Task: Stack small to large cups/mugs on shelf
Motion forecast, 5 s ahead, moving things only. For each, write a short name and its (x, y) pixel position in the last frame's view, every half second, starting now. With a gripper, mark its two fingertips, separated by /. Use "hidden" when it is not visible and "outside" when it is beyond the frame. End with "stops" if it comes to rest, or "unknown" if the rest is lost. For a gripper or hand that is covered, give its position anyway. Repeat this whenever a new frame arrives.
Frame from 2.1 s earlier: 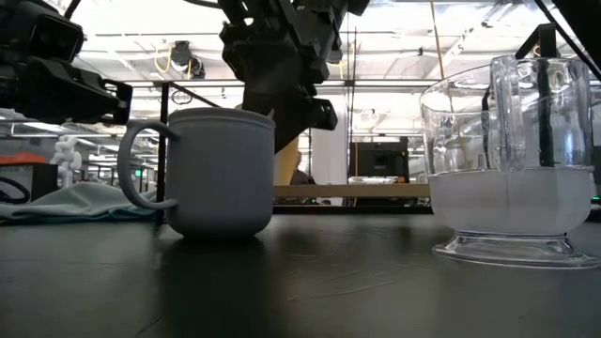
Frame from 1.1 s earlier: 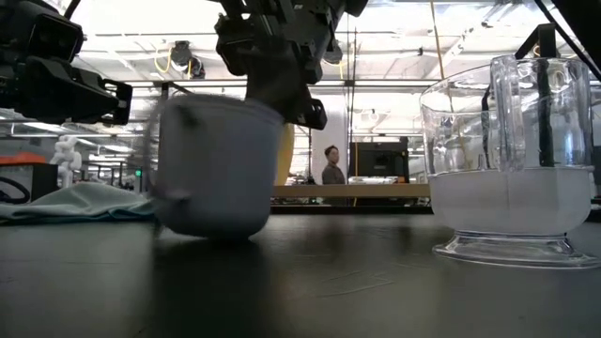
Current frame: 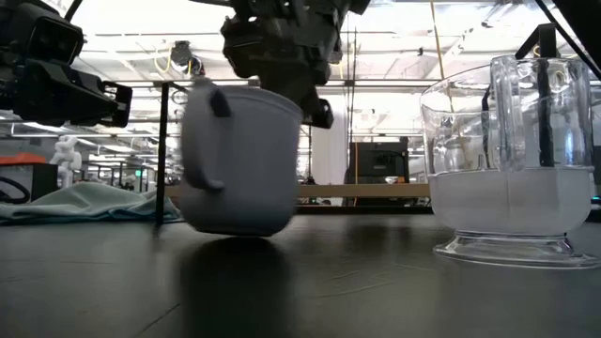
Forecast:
gray mug: (240, 160) (264, 137) (287, 114) (310, 93) (328, 84) (337, 95) (337, 99) (335, 104) (337, 107) (344, 128) (349, 136)
right gripper: (271, 129)/(282, 133) (288, 108)/(297, 112) (304, 86)/(312, 90) (321, 67)/(329, 71) (343, 64)/(351, 67) (348, 76)/(356, 79) (347, 81)/(354, 83) (344, 87)/(351, 89) (344, 91)/(352, 94) (352, 110)/(359, 113) (358, 119)/(365, 122)

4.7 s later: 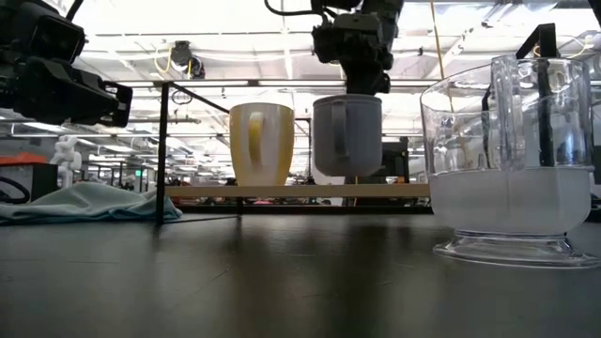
right gripper: (355, 117)/(362, 120) (360, 120)/(367, 123) (364, 123)/(372, 126) (363, 125)/(371, 128) (361, 127)/(369, 130) (360, 127)/(367, 130) (363, 125)/(371, 128) (363, 126)/(371, 129) (361, 126)/(371, 129) (359, 126)/(373, 128) (359, 117)/(374, 120)

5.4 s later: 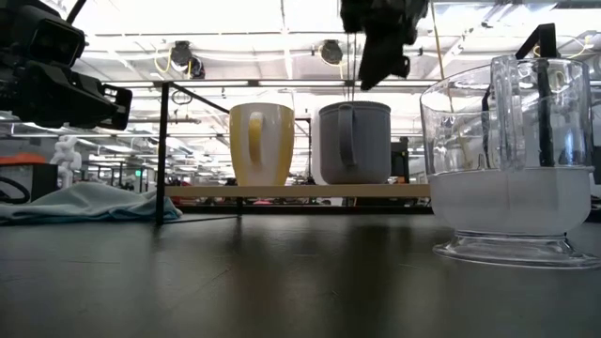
left gripper: (118, 111)/(125, 100) (117, 112)/(124, 101) (117, 112)/(124, 101) (118, 110)/(124, 100) (119, 109)/(125, 98) (119, 108)/(126, 98) (119, 108)/(126, 98) (119, 107)/(126, 97) (120, 101)/(126, 93) (119, 70)/(125, 67) (107, 19)/(115, 22)
right gripper: (362, 85)/(371, 87) (377, 33)/(388, 33) outside outside outside outside (527, 6)/(535, 3) (535, 26)/(541, 20) (541, 42)/(547, 33) stops

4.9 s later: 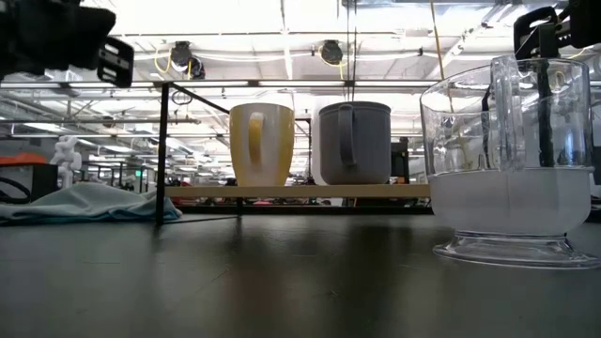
left gripper: (107, 19)/(115, 22) outside outside outside outside outside outside outside (489, 40)/(482, 52) (492, 15)/(482, 37) (485, 23)/(472, 60)

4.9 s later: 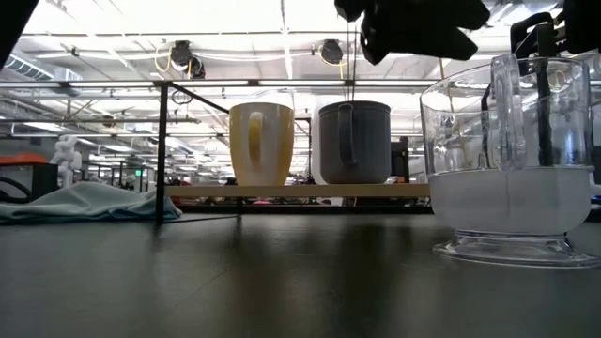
clear footed mug: (509, 161) (509, 161) (508, 161) (508, 161) (508, 161) (506, 161) (501, 161) (469, 159) (508, 118) (498, 115) (480, 77)
left gripper: (487, 15)/(474, 52) (474, 57)/(462, 93) (479, 98)/(468, 126) (484, 91)/(474, 120) (484, 98)/(474, 126) (481, 112)/(469, 135) (477, 120)/(469, 132) (479, 118)/(471, 128) (505, 89)/(496, 100) (493, 84)/(485, 92) (472, 54)/(464, 59)

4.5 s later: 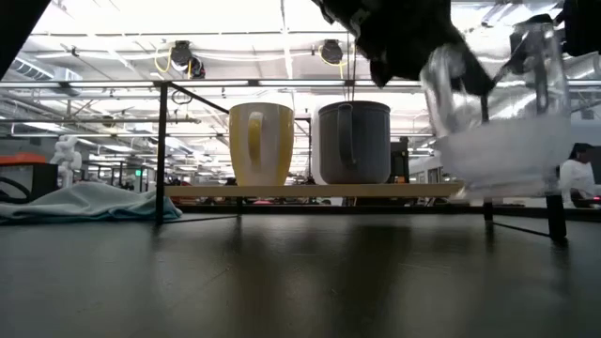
clear footed mug: (498, 115) (480, 77) (462, 39) (443, 10) (419, 15) (419, 9) (426, 35) (432, 71) (428, 108) (427, 137) (439, 138)
left gripper: (493, 84)/(485, 92) (472, 54)/(464, 59) (451, 24)/(443, 26) (430, 0)/(422, 0) (411, 0)/(403, 0) (413, 2)/(406, 4) (419, 19)/(412, 26) (428, 55)/(421, 63) (430, 88)/(424, 95) (432, 114)/(427, 119) (438, 112)/(433, 118)
right gripper: (536, 47)/(542, 38) (536, 47)/(542, 37) (536, 46)/(542, 37) (536, 46)/(542, 36) (536, 44)/(542, 34) (536, 39)/(542, 29) (535, 33)/(541, 24) (535, 27)/(541, 18) (536, 21)/(541, 11) stops

